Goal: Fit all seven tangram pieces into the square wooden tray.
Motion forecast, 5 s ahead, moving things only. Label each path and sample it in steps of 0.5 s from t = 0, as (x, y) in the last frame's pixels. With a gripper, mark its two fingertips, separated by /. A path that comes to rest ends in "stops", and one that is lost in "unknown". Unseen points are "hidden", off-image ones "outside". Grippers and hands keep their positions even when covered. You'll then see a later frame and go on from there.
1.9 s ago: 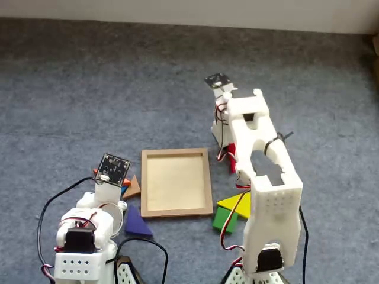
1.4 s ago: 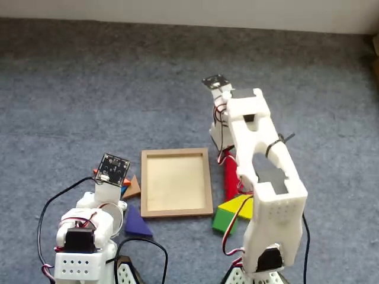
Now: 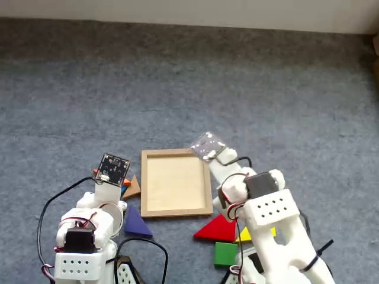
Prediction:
red triangle: (221, 228) (220, 227) (220, 226) (221, 215) (233, 180) (236, 177) (236, 177) (236, 177) (234, 178) (230, 184) (228, 189)
square wooden tray: (176, 182) (176, 182) (176, 182) (174, 179) (169, 173) stops
right gripper: (226, 211)/(239, 200) (222, 218)/(235, 208) (219, 226)/(232, 215) (218, 224)/(230, 214) (234, 182)/(247, 178) (229, 174)/(247, 175) (221, 175)/(240, 179) (220, 176)/(240, 179) (220, 176)/(240, 179) (225, 172)/(243, 174) (232, 171)/(250, 172)

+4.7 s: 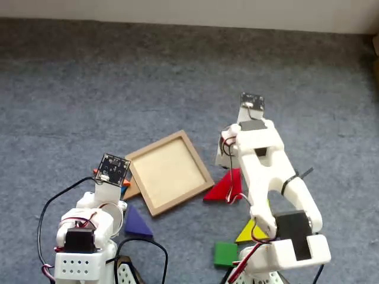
red triangle: (228, 189) (228, 189) (228, 189) (230, 191) (232, 196) (225, 191) (218, 186) (214, 183) stops
right gripper: (228, 169)/(245, 172) (235, 172)/(253, 173) (221, 180)/(240, 185) (223, 187)/(240, 191) (226, 196)/(242, 200) (224, 192)/(240, 194) (223, 188)/(238, 188) (230, 188)/(246, 188) (251, 196)/(268, 196) (268, 215)/(285, 212) (263, 231)/(279, 227)

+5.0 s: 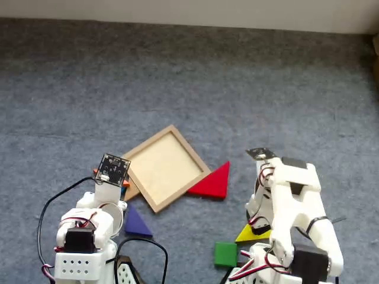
red triangle: (214, 183) (216, 179) (216, 180) (216, 181) (216, 182) (216, 180) (219, 174) (217, 180) stops
yellow triangle: (259, 225) (267, 220) (267, 221) (267, 222) (266, 222) (260, 210) (256, 175) (244, 141) stops
green square: (226, 254) (229, 246) (228, 248) (227, 250) (226, 251) (228, 247) (231, 235) (225, 248) stops
right gripper: (263, 231)/(279, 227) (261, 205)/(277, 199) (268, 216)/(283, 211) (276, 227)/(289, 223) (278, 236)/(290, 232) (262, 231)/(274, 224) (259, 198)/(270, 192) (262, 170)/(275, 165) (255, 167)/(271, 164) (240, 162)/(258, 160) (233, 151)/(253, 149)

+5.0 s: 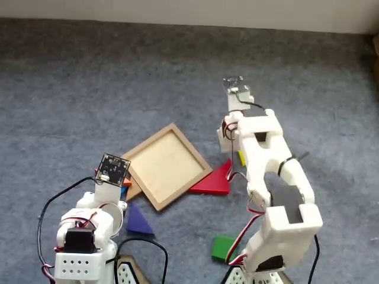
yellow triangle: (244, 141) (245, 142) (246, 143) (247, 143) (248, 142) (250, 140) (251, 143) (251, 146) (252, 150) stops
right gripper: (233, 151)/(253, 149) (235, 150)/(254, 147) (236, 149)/(255, 145) (237, 148)/(256, 143) (238, 149)/(256, 144) (240, 149)/(257, 144) (241, 148)/(258, 144) (242, 146)/(259, 143) (244, 144)/(260, 142) (242, 141)/(260, 140) (240, 145)/(259, 144)

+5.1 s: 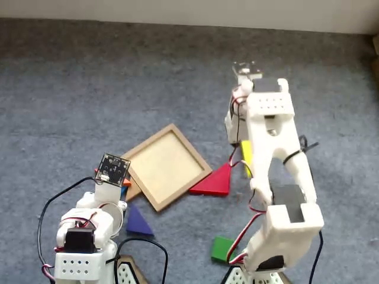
yellow triangle: (252, 152) (252, 153) (252, 153) (252, 154) (252, 154) (252, 154) (250, 153) (249, 148) (247, 143) (246, 141) (242, 134)
right gripper: (240, 146)/(259, 145) (241, 151)/(259, 150) (243, 156)/(260, 154) (243, 159)/(260, 157) (243, 159)/(260, 157) (243, 160)/(260, 157) (243, 159)/(258, 156) (243, 155)/(257, 152) (242, 152)/(256, 149) (236, 146)/(253, 141) (234, 143)/(250, 138)

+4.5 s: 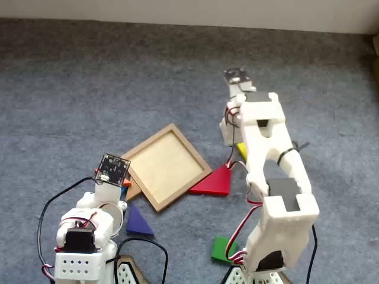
yellow triangle: (246, 141) (242, 134) (242, 130) (240, 132) (229, 143) (216, 141) (203, 138) (193, 143) (183, 148) (179, 152) (179, 155)
right gripper: (236, 146)/(253, 141) (234, 143)/(250, 138) (236, 143)/(250, 138) (238, 145)/(249, 140) (225, 154)/(235, 148) (212, 152)/(222, 145) (198, 149)/(208, 143) (190, 156)/(199, 148) (182, 162)/(190, 153) (180, 167)/(186, 157) (181, 170)/(186, 160)

